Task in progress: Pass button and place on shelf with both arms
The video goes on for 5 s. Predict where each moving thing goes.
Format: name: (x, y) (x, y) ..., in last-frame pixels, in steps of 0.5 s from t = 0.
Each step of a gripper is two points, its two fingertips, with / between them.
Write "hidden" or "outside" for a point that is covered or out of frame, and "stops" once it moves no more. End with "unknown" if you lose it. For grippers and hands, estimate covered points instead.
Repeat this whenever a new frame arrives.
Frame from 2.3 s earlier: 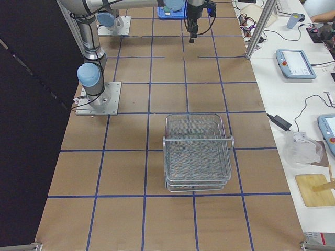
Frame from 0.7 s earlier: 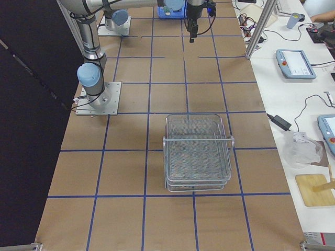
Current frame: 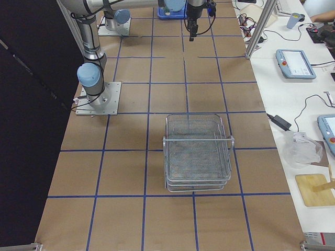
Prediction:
robot's left gripper: (174, 6)/(174, 11) (174, 8)/(174, 13) (174, 11)/(174, 13) (177, 7)/(177, 9) (188, 5)/(186, 7) (196, 10)/(192, 11) (196, 19)/(191, 20) (192, 28)/(186, 28) (189, 33)/(182, 33) (189, 31)/(182, 31) (188, 30)/(181, 30)
robot's right gripper: (189, 30)/(191, 41) (191, 28)/(193, 39) (194, 27)/(195, 39) (194, 27)/(196, 38) (196, 30)/(200, 42) (196, 35)/(205, 46) (190, 33)/(204, 41) (184, 30)/(201, 33) (183, 30)/(200, 29) (175, 28)/(191, 27) (172, 26)/(188, 26)

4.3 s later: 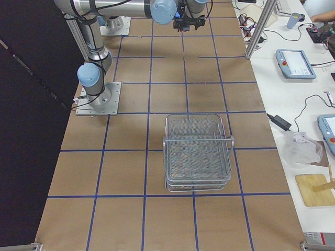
red-capped push button: (185, 27) (184, 26) (183, 24) (183, 24) (183, 27) (188, 41) (192, 54) (194, 92) (193, 115) (191, 121) (189, 126)
robot's left gripper: (188, 31)/(182, 32) (188, 30)/(181, 30) (188, 29)/(180, 30) (186, 28)/(179, 29) (186, 27)/(178, 27) (190, 22)/(174, 23) (192, 18)/(176, 20) (196, 12)/(182, 16) (196, 1)/(186, 8) outside outside
robot's right gripper: (178, 29)/(195, 28) (172, 27)/(189, 27) (172, 25)/(188, 24) (177, 26)/(186, 25) (178, 25)/(185, 25) (179, 25)/(185, 25) (187, 46)/(193, 46) (192, 96)/(199, 97) (187, 124)/(194, 126) (186, 126)/(193, 128) (183, 123)/(197, 128)

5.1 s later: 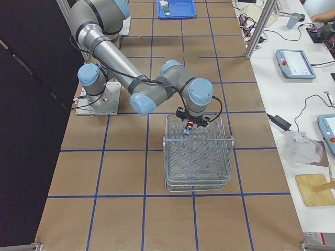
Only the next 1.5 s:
robot's right gripper: (184, 120)/(198, 126) (189, 82)/(203, 90) (174, 39)/(183, 49) (177, 28)/(179, 39)

